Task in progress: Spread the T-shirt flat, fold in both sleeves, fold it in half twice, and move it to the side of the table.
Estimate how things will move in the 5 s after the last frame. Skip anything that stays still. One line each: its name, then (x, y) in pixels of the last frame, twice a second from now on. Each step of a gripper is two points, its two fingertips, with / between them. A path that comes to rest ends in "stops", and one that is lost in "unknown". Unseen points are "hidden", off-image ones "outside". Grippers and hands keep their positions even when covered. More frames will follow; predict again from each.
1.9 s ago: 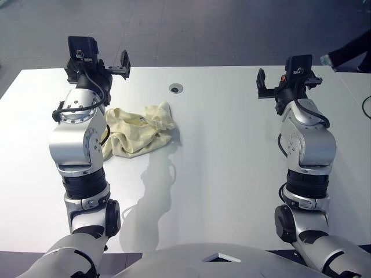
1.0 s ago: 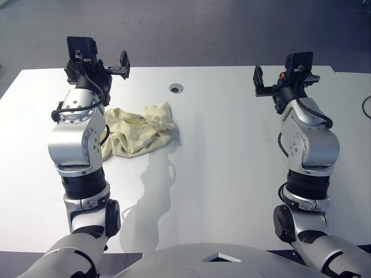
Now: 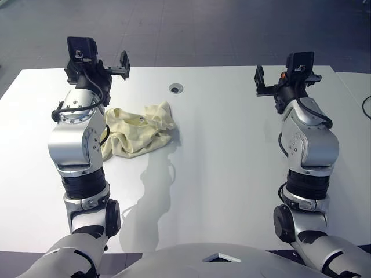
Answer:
pale yellow T-shirt: (136, 131) (137, 131) (146, 139) (167, 158) (176, 166) stops
left gripper: (125, 50)/(73, 53) (149, 101)/(111, 95) (170, 125)/(142, 117) (187, 109)/(162, 109) (174, 87)/(148, 88) (163, 76)/(135, 76) (165, 74)/(137, 74) (167, 72)/(138, 71) (173, 107)/(154, 90) (171, 140)/(169, 112) (172, 148)/(175, 127)
right gripper: (259, 65)/(305, 63) (259, 65)/(305, 63) (254, 68)/(300, 64) (244, 75)/(287, 67) (213, 150)/(238, 123) (199, 200)/(208, 168) (205, 191)/(210, 173) (208, 186)/(209, 179) (218, 171)/(219, 168) (221, 158)/(221, 155) (217, 156)/(217, 153)

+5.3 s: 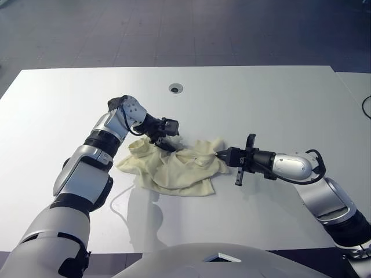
pale yellow T-shirt: (176, 164) (176, 164) (178, 153) (183, 128) (185, 95) (181, 69) (183, 45) (185, 33) (186, 70) (178, 110) (183, 149)
left gripper: (176, 151)/(179, 135) (179, 147)/(179, 144) (177, 125)/(177, 123) (170, 86)/(169, 84) (158, 44)/(157, 42) (152, 21)/(152, 19) outside outside (156, 46)/(155, 44) (164, 112)/(163, 109) (162, 179)/(161, 177)
right gripper: (216, 155)/(216, 152) (216, 155)/(216, 152) (220, 137)/(221, 134) (224, 101)/(225, 98) (227, 54)/(228, 52) (231, 28)/(232, 26) outside outside (223, 16)/(224, 13) (218, 87)/(219, 83) (228, 180)/(228, 175)

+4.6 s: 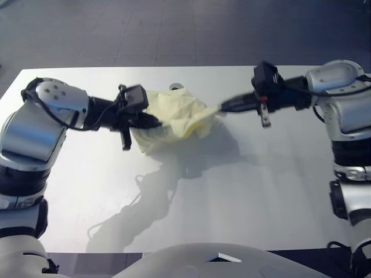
pale yellow T-shirt: (174, 118) (185, 156) (184, 168) (184, 174) (184, 174) (185, 173) stops
left gripper: (162, 125)/(161, 122) (162, 193)/(161, 191) (160, 190)/(160, 177) (171, 166)/(164, 145) (188, 143)/(167, 116) (190, 152)/(179, 125) (190, 153)/(182, 125) (188, 152)/(180, 124) stops
right gripper: (220, 110)/(221, 106) (230, 197)/(230, 192) (239, 204)/(234, 191) (243, 182)/(241, 161) (233, 147)/(238, 120) (215, 140)/(224, 115) (229, 104)/(248, 80) (219, 114)/(235, 97) (204, 133)/(216, 123) (206, 129)/(214, 123) (207, 128)/(212, 125)

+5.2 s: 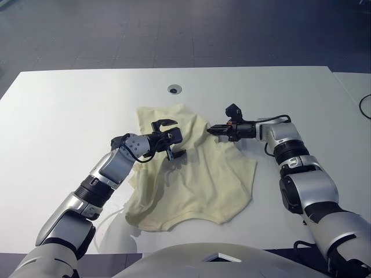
pale yellow T-shirt: (186, 170) (181, 167) (180, 166) (179, 167) (176, 170) (176, 170) (176, 170) (176, 169) (180, 167) (184, 164) (186, 163)
left gripper: (186, 151)/(178, 123) (165, 152)/(147, 124) (157, 134)/(132, 111) (146, 144)/(120, 122) (147, 143)/(124, 121) (148, 143)/(124, 120) (149, 143)/(126, 120) (151, 142)/(128, 120) (153, 143)/(130, 121) (158, 136)/(134, 115) (167, 118)/(138, 100)
right gripper: (206, 130)/(210, 127) (205, 128)/(209, 125) (205, 125)/(209, 123) (190, 133)/(194, 130) (175, 157)/(179, 150) (180, 154)/(186, 140) (189, 144)/(201, 121) (196, 141)/(204, 116) (209, 131)/(214, 104) (225, 115)/(233, 87) (227, 105)/(243, 78)

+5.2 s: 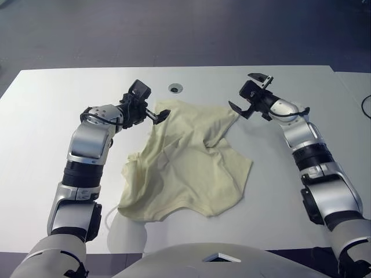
pale yellow T-shirt: (187, 162) (187, 162) (187, 162) (187, 162) (190, 164) (194, 166) (193, 166) (193, 166) (193, 166) (192, 165) (186, 163)
left gripper: (170, 110)/(139, 94) (155, 98)/(125, 78) (156, 103)/(131, 82) (159, 115)/(138, 94) (157, 115)/(137, 93) (152, 115)/(130, 94) (139, 101)/(108, 87) (129, 144)/(105, 136) (136, 178)/(121, 175) (144, 175)/(133, 176) (129, 164)/(122, 164)
right gripper: (228, 101)/(248, 75) (230, 143)/(244, 115) (234, 160)/(243, 130) (236, 170)/(242, 140) (246, 182)/(248, 151) (259, 188)/(259, 155) (246, 164)/(258, 135) (248, 148)/(272, 136) (252, 145)/(280, 144) (248, 145)/(275, 143) (246, 146)/(273, 144)

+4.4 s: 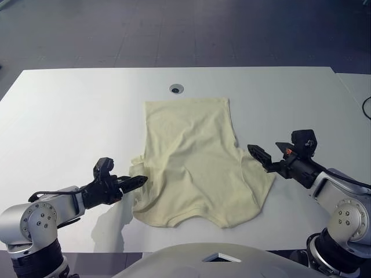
pale yellow T-shirt: (193, 166) (187, 163) (181, 161) (183, 160) (186, 161) (188, 162) (188, 162) (188, 162) (187, 162) (191, 161) (202, 160)
left gripper: (147, 178)/(136, 178) (132, 166)/(124, 167) (117, 155)/(112, 155) (127, 145)/(123, 148) (144, 157)/(139, 171) (153, 137)/(142, 155) (158, 115)/(141, 133) (152, 117)/(135, 129) (147, 118)/(129, 125) (144, 120)/(127, 125) (143, 121)/(126, 126)
right gripper: (248, 145)/(275, 143) (246, 146)/(274, 144) (244, 147)/(272, 144) (242, 148)/(270, 145) (240, 147)/(268, 145) (241, 154)/(268, 153) (243, 164)/(268, 163) (243, 174)/(259, 173) (243, 184)/(250, 183) (253, 183)/(256, 182) (267, 169)/(271, 167)

